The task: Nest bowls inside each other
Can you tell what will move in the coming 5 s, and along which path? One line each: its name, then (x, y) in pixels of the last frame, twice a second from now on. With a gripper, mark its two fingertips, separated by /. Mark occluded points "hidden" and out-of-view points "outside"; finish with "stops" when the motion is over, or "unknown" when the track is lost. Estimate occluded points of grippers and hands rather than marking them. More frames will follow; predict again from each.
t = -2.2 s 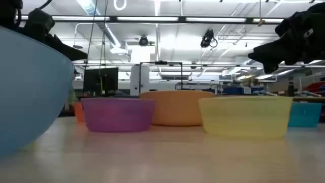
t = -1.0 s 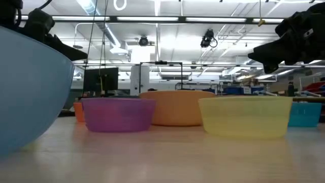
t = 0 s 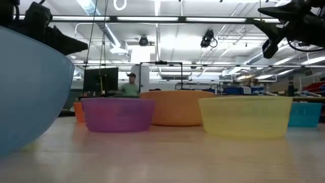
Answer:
large orange bowl: (177, 108) (177, 108) (177, 108) (177, 108) (177, 108) (177, 108) (177, 108) (177, 108) (177, 108) (180, 105) (176, 89)
robot's left gripper: (86, 46)/(86, 45) (87, 38)/(87, 37) (109, 20)/(109, 19) (116, 15)/(116, 13) outside (118, 12)/(116, 2) (107, 31)/(108, 25) (104, 33)/(104, 30) (104, 33)/(104, 30) (104, 33)/(104, 30) (107, 31)/(109, 29)
robot's right gripper: (257, 12)/(252, 21) (233, 2)/(231, 11) (210, 25)/(208, 32) (182, 9)/(182, 18) (182, 5)/(181, 15) (180, 13)/(181, 26) (196, 65)/(197, 70) (187, 68)/(182, 75) (176, 102)/(175, 104) (174, 113)/(174, 113) (178, 84)/(178, 84)

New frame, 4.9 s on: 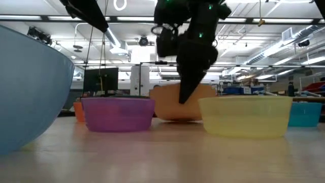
large light blue bowl: (30, 87) (30, 87) (30, 87) (30, 87) (34, 88) (38, 89) stops
large orange bowl: (183, 102) (150, 35) (117, 5) (55, 18) (55, 28) (38, 69) stops
pink bowl: hidden hidden hidden hidden hidden hidden hidden hidden hidden (218, 103) (193, 57)
robot's left gripper: (106, 32)/(107, 30) (113, 5)/(119, 4) outside outside outside outside (97, 6)/(101, 3) (96, 22)/(100, 19) (104, 17)/(108, 13) (105, 16)/(108, 13) (106, 15)/(110, 12)
robot's right gripper: (180, 100)/(180, 100) outside outside outside outside outside (179, 18)/(180, 21) (212, 72)/(215, 73) (205, 100)/(209, 102) (205, 115)/(207, 115) (184, 64)/(184, 64)

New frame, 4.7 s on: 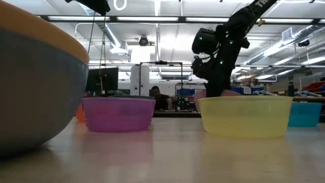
pink bowl: (218, 103) (177, 26) (121, 9) (85, 22) (53, 39) (36, 64) stops
robot's left gripper: (105, 16)/(109, 13) (107, 13)/(112, 10) outside outside outside outside outside outside outside stops
robot's right gripper: (206, 108)/(206, 108) (163, 8)/(163, 8) outside outside outside outside (123, 41)/(126, 44) (135, 60)/(137, 64) (135, 72)/(138, 75) (130, 79)/(133, 81) (129, 101)/(132, 102)

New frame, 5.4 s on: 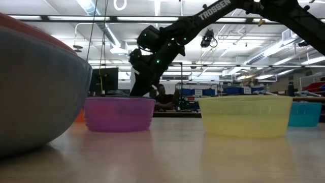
green bowl: (128, 108) (127, 108) (128, 105) (135, 104) (133, 75) (95, 18) (76, 5) (52, 18) (33, 28) (35, 29) (33, 36)
robot's right gripper: (129, 97)/(132, 98) (127, 93)/(129, 94) (127, 112)/(130, 112) (130, 112)/(131, 112) (132, 71)/(132, 71) outside outside outside outside outside outside

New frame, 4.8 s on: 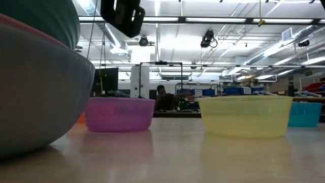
green bowl: (35, 29) (31, 45) stops
translucent purple bowl: (118, 115) (118, 115) (118, 115) (118, 115) (122, 112) (136, 100) (93, 34) (67, 4) hidden hidden hidden
robot's right gripper: outside outside (105, 38)/(104, 60) (133, 91)/(130, 98) (136, 121)/(132, 121) (145, 114)/(145, 113) outside outside outside outside outside

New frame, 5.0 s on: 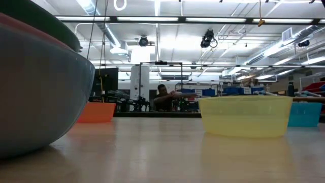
translucent yellow bowl: (245, 116) (245, 116) (245, 116) (218, 99) (173, 70) (107, 25) (71, 3) (60, 1) (58, 4) (55, 13) (54, 17)
robot's right gripper: outside (200, 56)/(196, 60) (238, 93)/(224, 99) (237, 129)/(231, 129) (183, 76)/(183, 76) outside outside outside outside outside outside

